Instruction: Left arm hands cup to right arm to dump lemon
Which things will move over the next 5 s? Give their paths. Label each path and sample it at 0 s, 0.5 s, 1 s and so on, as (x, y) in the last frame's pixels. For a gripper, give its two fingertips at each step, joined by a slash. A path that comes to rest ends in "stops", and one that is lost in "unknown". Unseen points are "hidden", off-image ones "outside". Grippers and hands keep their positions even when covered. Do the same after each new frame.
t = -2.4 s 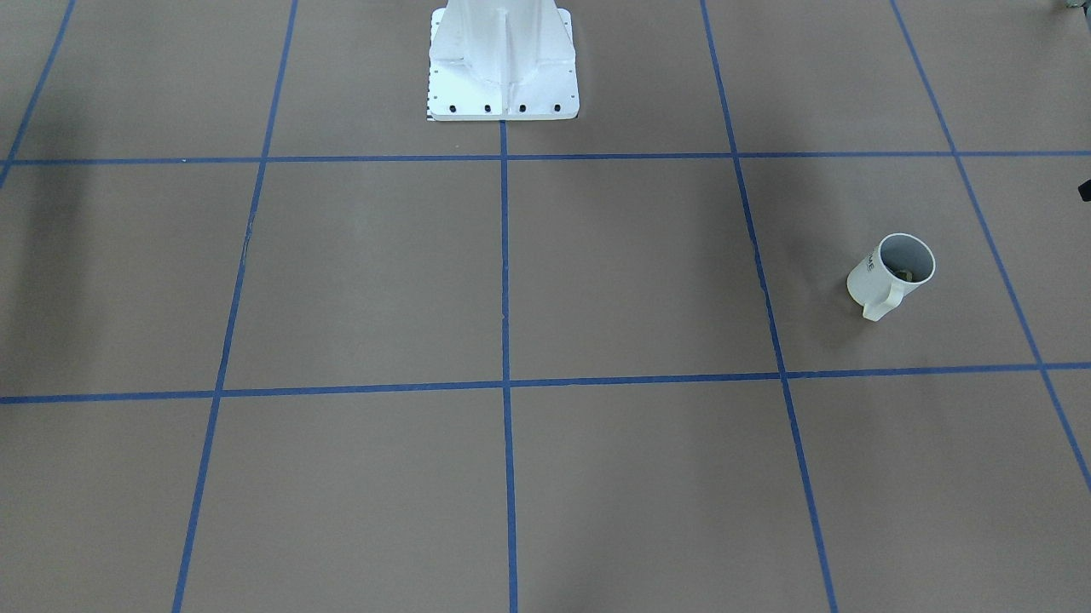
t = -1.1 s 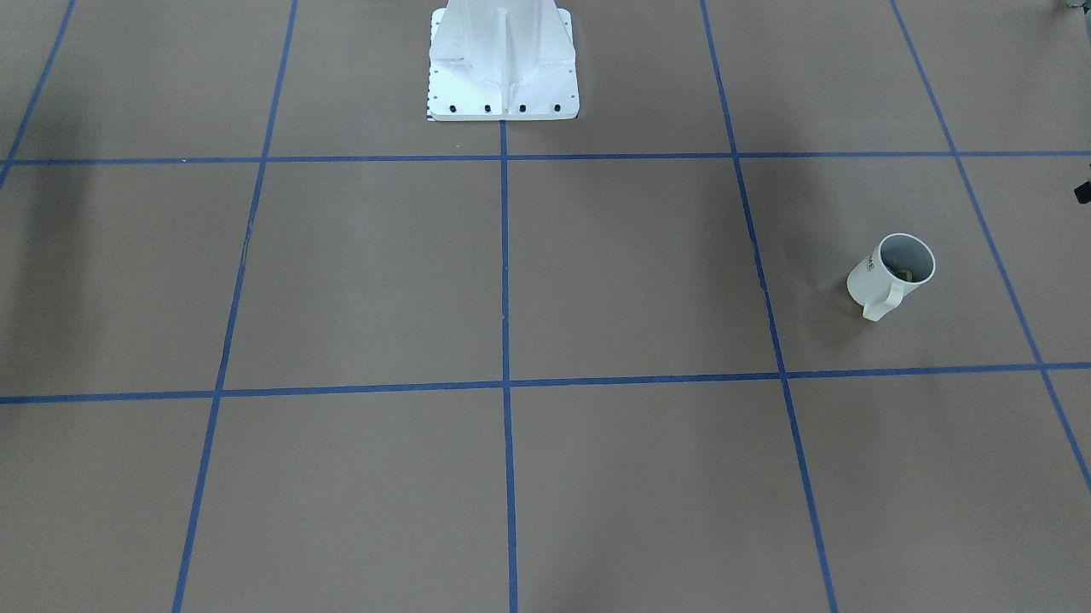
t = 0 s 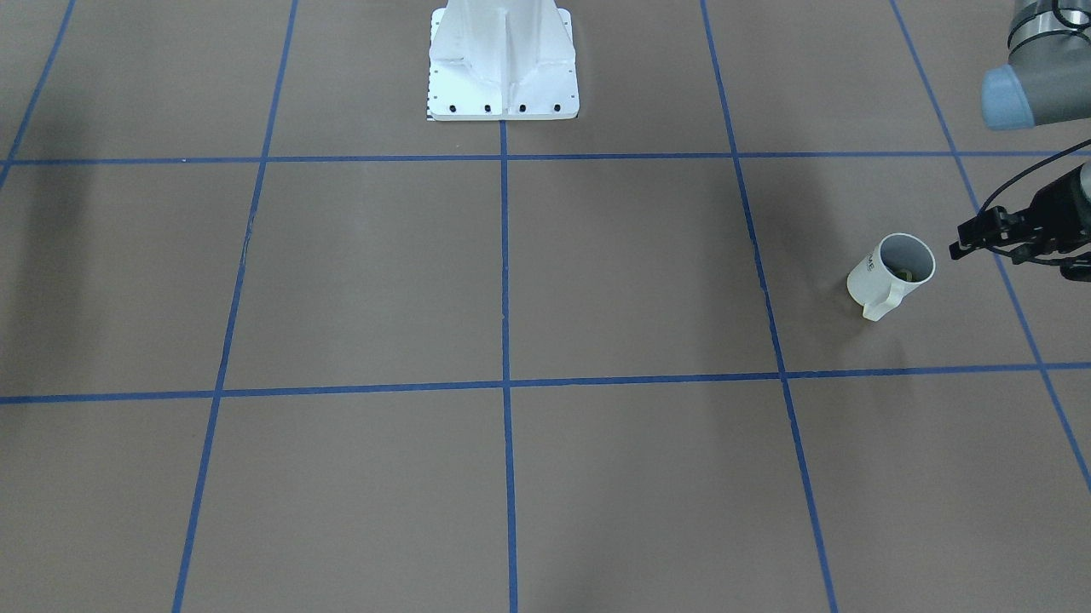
white cup with handle: (890, 276) (890, 276) (890, 276) (890, 276) (881, 273) (841, 268) (758, 271) (674, 274) (612, 280) (574, 290) (564, 305)
yellow-green lemon slice: (900, 276) (900, 276) (900, 276) (900, 276) (892, 272) (852, 266) (768, 268) (683, 270) (619, 277) (579, 287) (568, 296)
robot's left gripper: (997, 260)/(942, 255) (971, 264)/(917, 259) (963, 268)/(910, 263) (950, 271)/(906, 267) (920, 267)/(912, 266) (889, 255)/(888, 255) (832, 250)/(830, 250) (729, 245)/(727, 245) (644, 261)/(642, 262) (612, 257)/(610, 258) (602, 270)/(600, 271)
robot's right gripper: outside outside outside outside outside outside outside (100, 298)/(23, 331) (234, 316)/(160, 348) (354, 296)/(283, 326) (420, 268)/(351, 296)

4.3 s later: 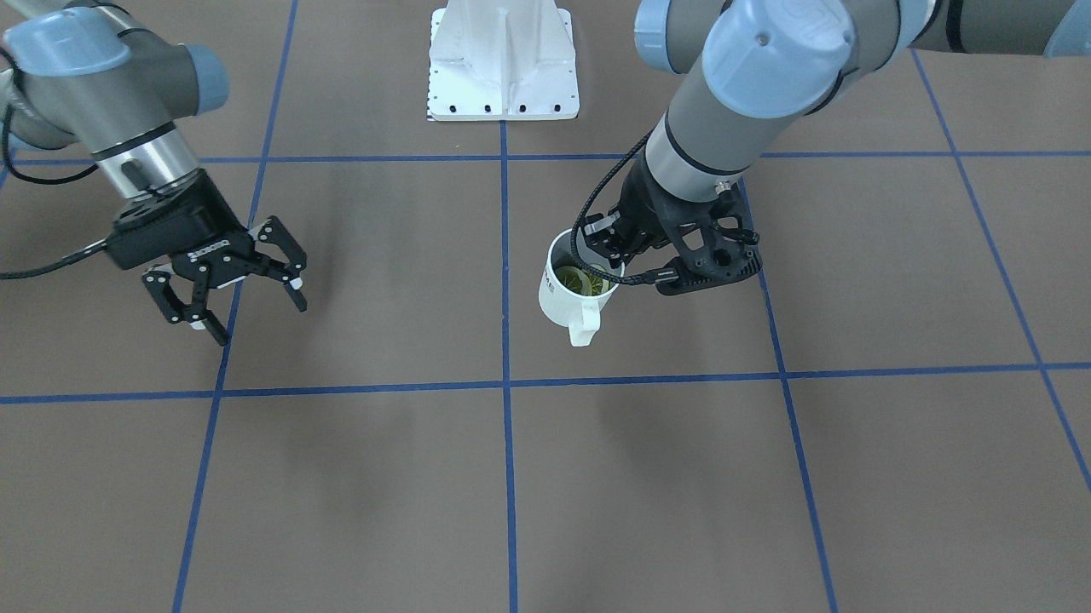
white cup with handle: (578, 284) (568, 299) (554, 309) (538, 315) (515, 291) (491, 266) (485, 258) (479, 251) (473, 243) (469, 234) (465, 225)
yellow-green lemon slice: (583, 283) (572, 292) (558, 300) (541, 306) (518, 283) (494, 259) (488, 252) (482, 245) (476, 238) (471, 229) (467, 220)
robot's left gripper: (619, 257)/(616, 258) (603, 265)/(601, 265) (597, 278)/(595, 279) (574, 278)/(572, 279) (544, 250)/(541, 251) (527, 231)/(525, 232) (516, 221)/(514, 222) (510, 216)/(508, 217) (501, 208)/(499, 209) (494, 201)/(492, 202) (490, 197)/(488, 197)
robot's right gripper: (312, 307)/(240, 338) (401, 279)/(332, 309) (440, 251)/(371, 278) (478, 222)/(410, 247) (490, 221)/(422, 240) (491, 217)/(421, 235) (493, 219)/(424, 237) stops

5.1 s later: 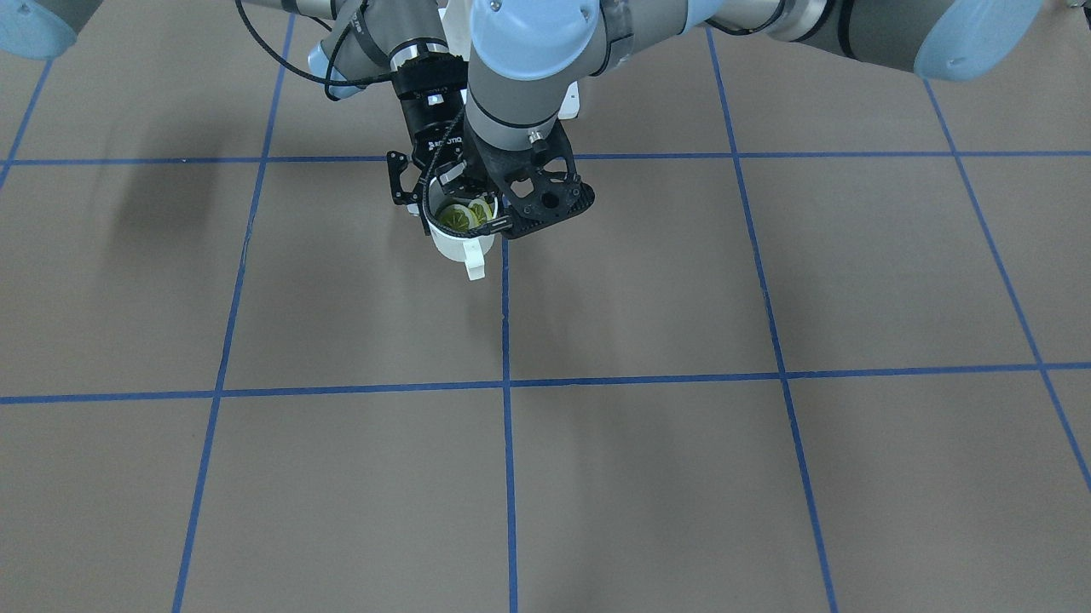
white cup with handle: (464, 223) (467, 220) (469, 217) (470, 216) (467, 213) (441, 198) (414, 184) (303, 176) (182, 169) (75, 163) hidden
yellow-green lemon slice: (465, 218) (468, 214) (471, 210) (472, 208) (469, 205) (442, 196) (415, 187) hidden hidden hidden hidden
robot's left gripper: (492, 195)/(489, 195) (498, 190)/(496, 190) (498, 188)/(496, 189) (498, 188)/(496, 189) (508, 180)/(482, 188) (543, 153)/(470, 173) (576, 167)/(502, 190) (585, 179)/(513, 203) (593, 189)/(522, 214) (598, 194)/(527, 219) (600, 195)/(529, 220)
robot's right gripper: (498, 218)/(431, 234) (498, 218)/(430, 233) (500, 216)/(432, 232) (500, 216)/(433, 231) (500, 212)/(440, 228) (492, 210)/(432, 227) (459, 188)/(398, 214) (316, 159)/(253, 192) (161, 147)/(117, 188) (44, 169)/(10, 205) outside

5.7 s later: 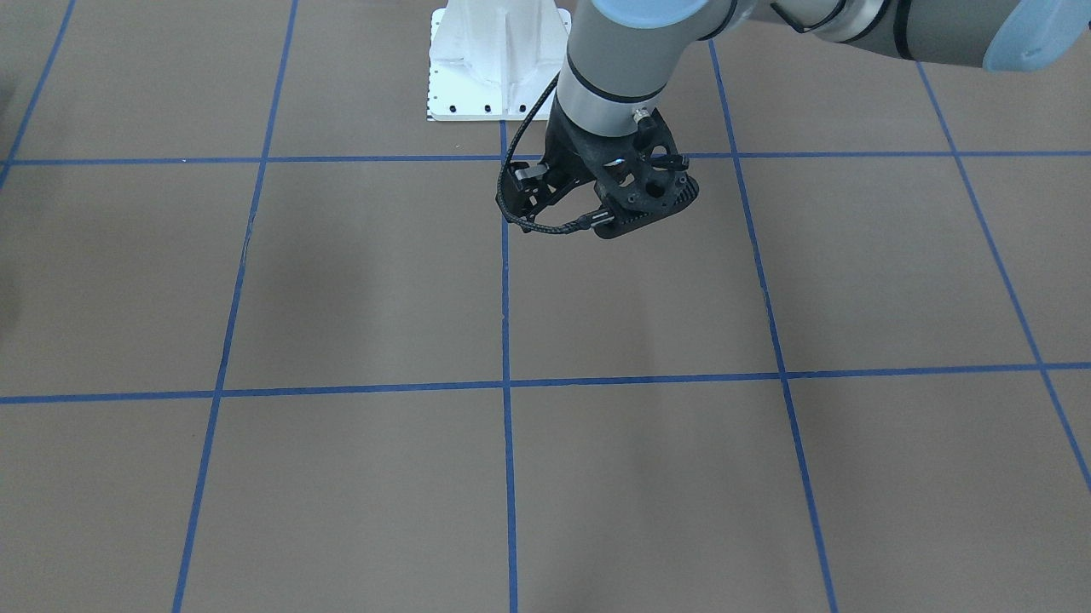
robot's left gripper: (601, 195)/(530, 220) (601, 194)/(530, 220) (602, 194)/(531, 220) (605, 198)/(535, 224) (610, 201)/(538, 228) (619, 207)/(547, 235) (623, 203)/(550, 232) (622, 195)/(548, 225) (620, 189)/(545, 220) stops

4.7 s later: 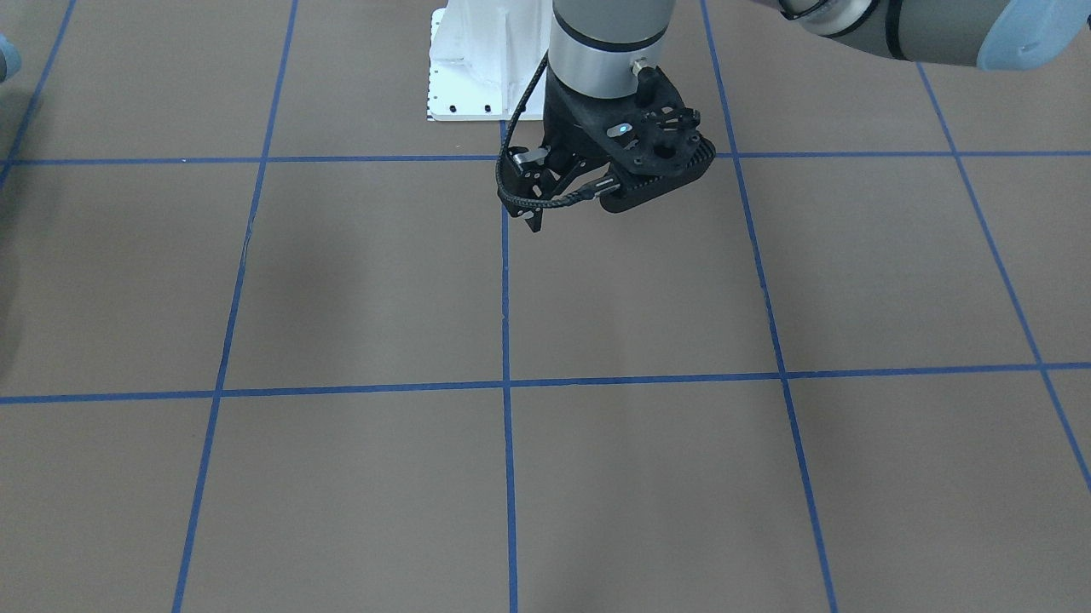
white cup with handle: hidden hidden (95, 288) (156, 289) (278, 291) (400, 294) (441, 292) (452, 288) (461, 284) stops
robot's left gripper: (615, 186)/(540, 217) (613, 184)/(538, 215) (613, 186)/(538, 216) (605, 189)/(529, 217) (599, 210)/(522, 236) (581, 221)/(502, 243) (563, 245)/(487, 276) (537, 243)/(470, 269) (522, 238)/(464, 259) (518, 241)/(471, 259) (520, 244)/(478, 260)
robot's right gripper: outside outside (13, 259)/(37, 287) (218, 291)/(189, 319) (372, 290)/(318, 315) (453, 295)/(394, 318) (491, 290)/(433, 312) (492, 288)/(432, 308) (495, 280)/(434, 299) (499, 278)/(438, 296) (506, 275)/(445, 294)

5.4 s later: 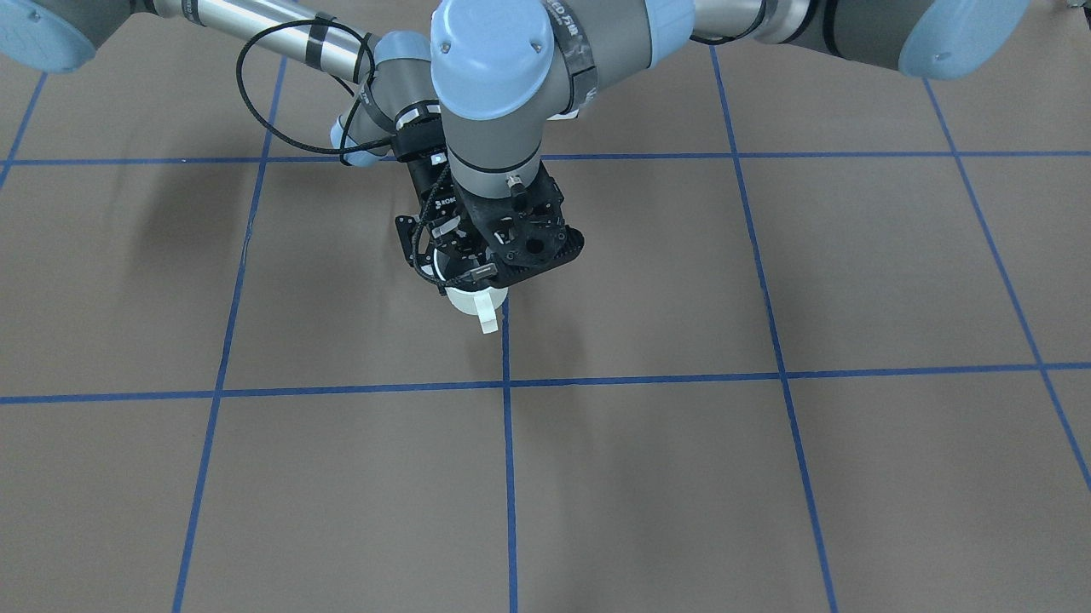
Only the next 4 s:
white cup with handle: (472, 279) (472, 279) (472, 279) (472, 279) (468, 272) (467, 272) (517, 287) (586, 308) (654, 329)
robot's left gripper: (515, 246)/(482, 259) (515, 245)/(482, 257) (514, 244)/(483, 256) (515, 246)/(487, 256) (497, 243)/(494, 244) (497, 243)/(494, 244) (513, 256)/(510, 258) (552, 277)/(549, 278) (658, 298)/(655, 300)
robot's right gripper: (506, 275)/(446, 293) (507, 275)/(446, 294) (506, 276)/(446, 294) (506, 277)/(445, 295) (507, 274)/(444, 293) (512, 265)/(445, 286) (514, 259)/(447, 281) (516, 253)/(449, 276) (493, 276)/(423, 301)

